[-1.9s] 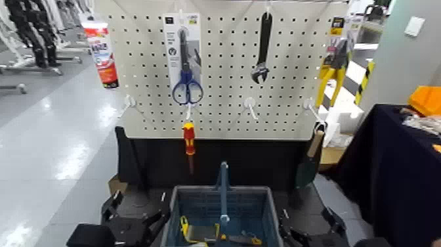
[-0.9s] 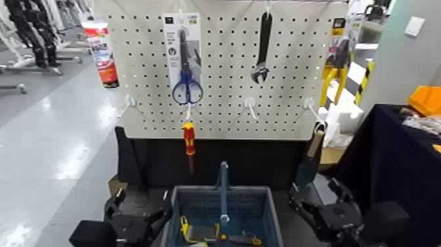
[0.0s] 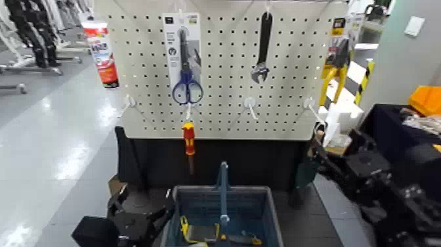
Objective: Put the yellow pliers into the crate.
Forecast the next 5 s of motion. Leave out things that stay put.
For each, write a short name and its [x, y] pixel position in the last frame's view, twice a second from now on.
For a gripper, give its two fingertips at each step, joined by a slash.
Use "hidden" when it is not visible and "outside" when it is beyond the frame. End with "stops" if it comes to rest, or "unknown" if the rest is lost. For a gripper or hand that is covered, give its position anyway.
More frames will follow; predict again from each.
yellow pliers on packaging card: [338, 60] [336, 60] [335, 59] [336, 59] [336, 60] [335, 59] [330, 53] [330, 47] [333, 45] [335, 41] [343, 39]
robot's left gripper: [129, 192]/[171, 194] [131, 189]/[174, 192] [134, 186]/[176, 189] [135, 184]/[177, 188] [137, 183]/[178, 188] [138, 183]/[179, 187] [139, 183]/[180, 188] [139, 183]/[180, 188] [140, 184]/[181, 189] stops
robot's right gripper: [313, 145]/[351, 133] [321, 118]/[355, 102] [329, 97]/[361, 78] [335, 78]/[363, 58] [332, 70]/[356, 50] [326, 63]/[342, 47] [330, 50]/[332, 47] [332, 47]/[334, 46] [334, 47]/[335, 46] [337, 43]/[338, 41] [345, 35]/[347, 33]

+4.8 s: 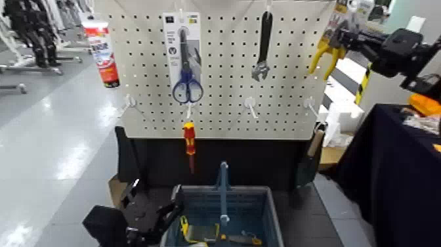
yellow pliers on packaging card: [338, 36] [352, 43] [360, 72] [340, 119] [304, 154] [281, 176] [264, 193] [258, 200] [254, 213] [253, 222] [252, 217]
robot's left gripper: [141, 185]/[181, 190] [144, 184]/[184, 190] [148, 184]/[187, 190] [150, 186]/[190, 192] [151, 187]/[190, 193] [149, 189]/[189, 194] [149, 189]/[188, 194] [148, 188]/[188, 193] [148, 188]/[188, 193] [147, 187]/[187, 192] [143, 190]/[183, 193]
robot's right gripper: [341, 35]/[342, 34] [353, 40]/[355, 39] [363, 70]/[365, 69] [340, 118]/[342, 117] [304, 154]/[306, 153] [281, 176]/[283, 175] [266, 190]/[268, 189] [259, 200]/[260, 199] [256, 202]/[257, 201] [251, 210]/[266, 199] [271, 210]/[304, 198]

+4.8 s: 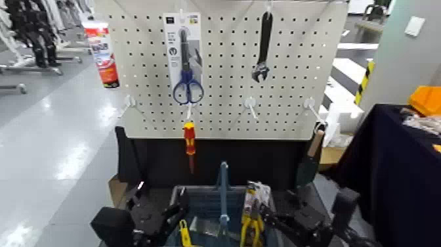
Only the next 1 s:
robot's left gripper: [146, 188]/[186, 193] [135, 195]/[176, 197] [124, 217]/[168, 216]
robot's right gripper: [260, 210]/[285, 196] [283, 219]/[325, 213] [291, 242]/[336, 240]

